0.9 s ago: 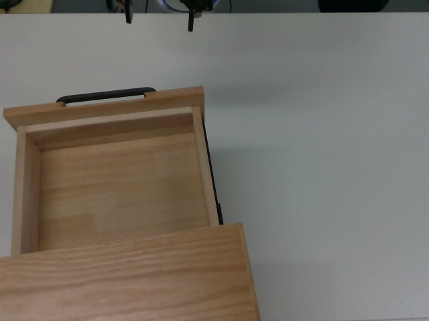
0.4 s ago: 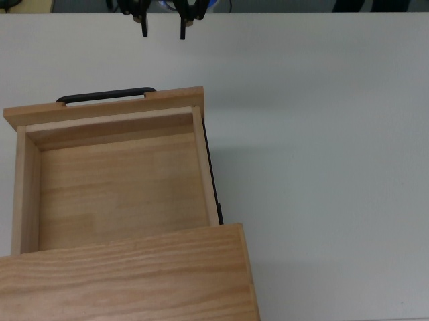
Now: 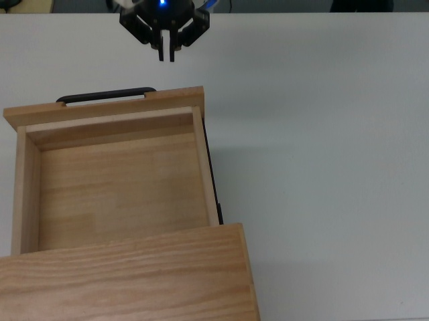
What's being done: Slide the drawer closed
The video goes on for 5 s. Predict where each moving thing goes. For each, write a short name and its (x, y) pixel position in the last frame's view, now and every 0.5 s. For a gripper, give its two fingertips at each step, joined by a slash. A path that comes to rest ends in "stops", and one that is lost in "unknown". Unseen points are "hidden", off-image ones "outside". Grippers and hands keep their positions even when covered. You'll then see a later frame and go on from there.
wooden drawer with black handle: (114, 175) (114, 175) (115, 193) (118, 246) (122, 312) stops
gripper: (162, 57)/(174, 57) (169, 84)/(170, 84) (169, 109)/(170, 109) (170, 160)/(170, 160) (178, 229)/(178, 229) (178, 233)/(179, 233) (167, 164)/(168, 164) (167, 69)/(167, 69) (150, 21)/(179, 23) (132, 2)/(187, 7) (129, 21)/(186, 25)

